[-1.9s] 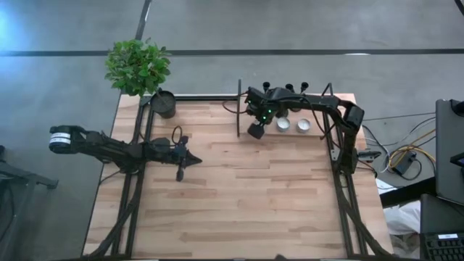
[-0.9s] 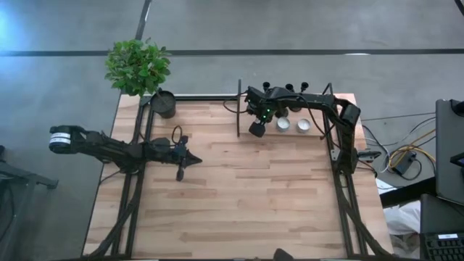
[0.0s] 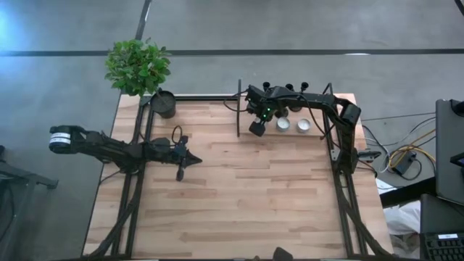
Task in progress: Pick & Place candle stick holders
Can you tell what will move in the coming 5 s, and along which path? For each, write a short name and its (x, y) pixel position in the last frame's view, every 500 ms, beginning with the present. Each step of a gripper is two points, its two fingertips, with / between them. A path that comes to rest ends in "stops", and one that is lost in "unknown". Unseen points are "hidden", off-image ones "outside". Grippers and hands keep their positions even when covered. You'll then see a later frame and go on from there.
robot's right gripper: (255, 129)/(261, 118) (255, 128)/(262, 116) (255, 124)/(262, 113) (254, 126)/(260, 114) (250, 135)/(256, 123) (283, 147)/(290, 140) (297, 136)/(297, 136) (298, 134)/(298, 134) (295, 138)/(295, 138) (299, 135)/(299, 135) (295, 160)/(295, 160)

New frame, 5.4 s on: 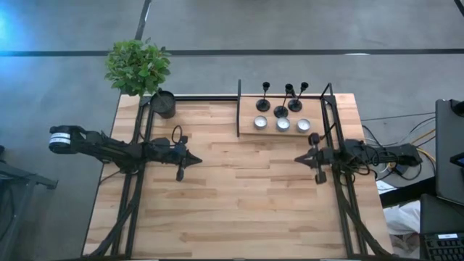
robot's left gripper: (202, 161)/(202, 162) (202, 161)/(202, 162) (202, 161)/(202, 162) (195, 158)/(195, 159) (187, 156)/(187, 156) stops

